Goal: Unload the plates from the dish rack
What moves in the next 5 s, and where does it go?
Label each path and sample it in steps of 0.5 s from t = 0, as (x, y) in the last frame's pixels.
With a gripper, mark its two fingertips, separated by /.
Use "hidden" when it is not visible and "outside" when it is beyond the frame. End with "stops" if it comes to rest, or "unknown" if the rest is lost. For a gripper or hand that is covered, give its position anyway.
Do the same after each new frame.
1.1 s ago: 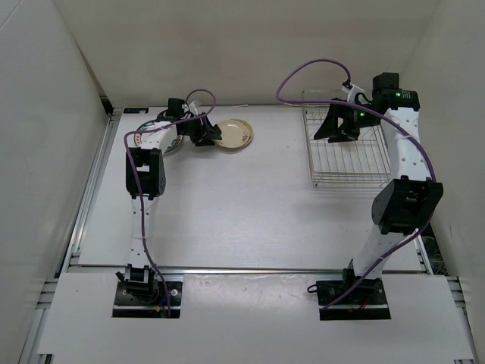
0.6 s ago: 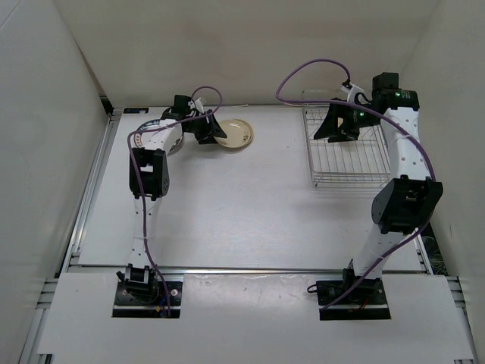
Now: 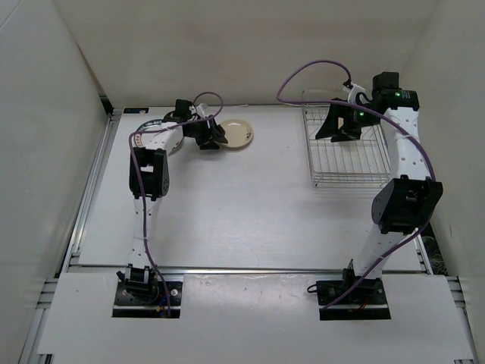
cream plate with dark patch: (348, 123) (348, 123) (348, 123) (348, 122) (350, 114) (339, 107) (299, 125) (263, 148) (258, 148) (257, 144) (252, 133)
robot's left gripper: (218, 147)/(228, 142) (220, 137)/(229, 131) (216, 109)/(228, 107) (214, 116)/(227, 114) (213, 120)/(227, 118) (213, 120)/(227, 117) (217, 127)/(229, 120) (231, 145)/(239, 137) (239, 146)/(241, 143) (239, 145)/(240, 144) (233, 135)/(234, 134)
robot's right gripper: (316, 137)/(331, 140) (335, 127)/(356, 129) (344, 113)/(366, 113) (350, 118)/(361, 118) (358, 114)/(359, 114) (371, 96)/(373, 96) (301, 128)/(302, 129) (273, 145)/(273, 145) (269, 144)/(269, 145) (267, 141)/(274, 145) (297, 135)/(309, 138)

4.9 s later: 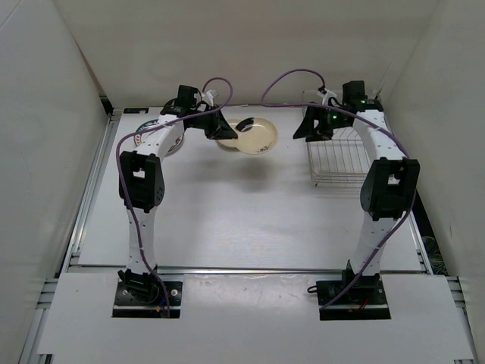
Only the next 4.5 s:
cream plate with dark patch: (255, 136) (233, 119) (234, 131) (232, 133) stops
robot's left gripper: (235, 137)/(236, 136) (216, 124)/(217, 123) (218, 136)/(219, 135) (215, 136)/(224, 127) (212, 139)/(223, 130) (210, 144)/(223, 135) (180, 106)/(202, 103) (145, 142)/(171, 140) (119, 206)/(145, 196) (111, 210)/(136, 197)
robot's right gripper: (293, 137)/(305, 140) (315, 137)/(329, 139) (321, 142)/(335, 144) (320, 144)/(335, 147) (318, 143)/(332, 145) (317, 142)/(332, 145) (332, 146)/(356, 152) (339, 177)/(366, 182) (342, 206)/(370, 211) (341, 206)/(369, 210)

